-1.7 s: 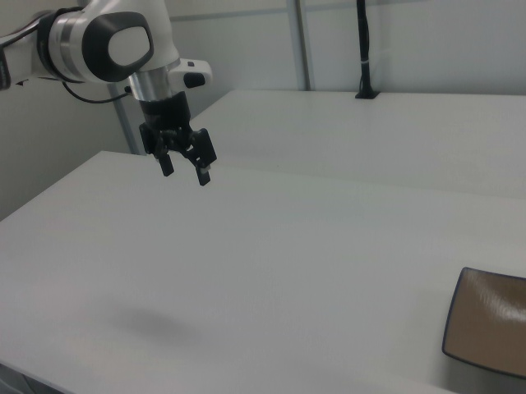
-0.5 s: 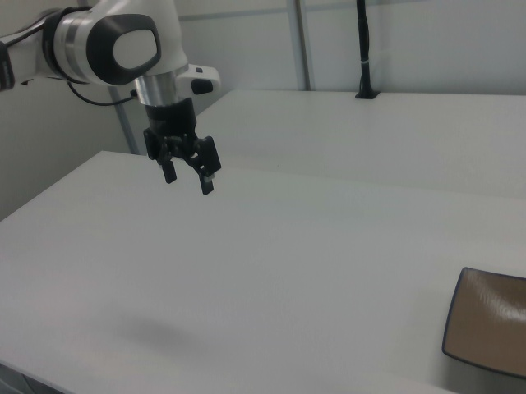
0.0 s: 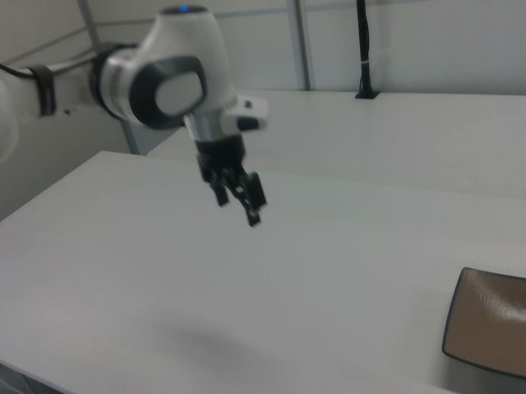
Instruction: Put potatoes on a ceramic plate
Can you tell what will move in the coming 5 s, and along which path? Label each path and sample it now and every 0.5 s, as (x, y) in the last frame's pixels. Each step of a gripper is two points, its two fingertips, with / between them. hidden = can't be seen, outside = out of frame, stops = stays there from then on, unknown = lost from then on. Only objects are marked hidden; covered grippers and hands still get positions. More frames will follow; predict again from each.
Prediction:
yellow potato: hidden hidden hidden hidden hidden hidden hidden hidden hidden (499, 379) (501, 358)
gripper: (254, 223)/(226, 205) (329, 256)/(302, 229) (391, 325)/(362, 294) outside/(403, 366) outside outside outside outside outside outside/(495, 365) (515, 349)/(489, 320)

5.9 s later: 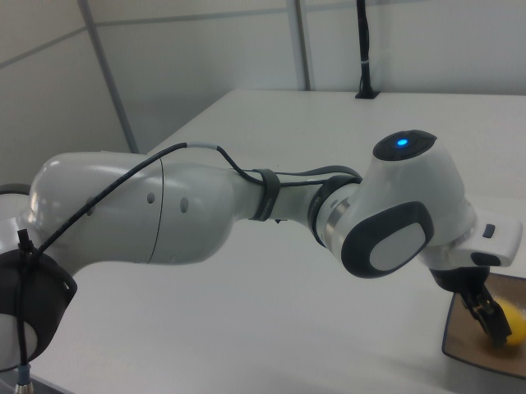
gripper: (501, 342)/(474, 308) (502, 343)/(472, 304) (481, 341)/(451, 302) (398, 307)/(367, 277) (296, 255)/(263, 235) (225, 219)/(194, 205) (218, 201)/(188, 189) (208, 201)/(176, 191) (216, 202)/(183, 191) (219, 201)/(186, 190) (221, 201)/(188, 191)

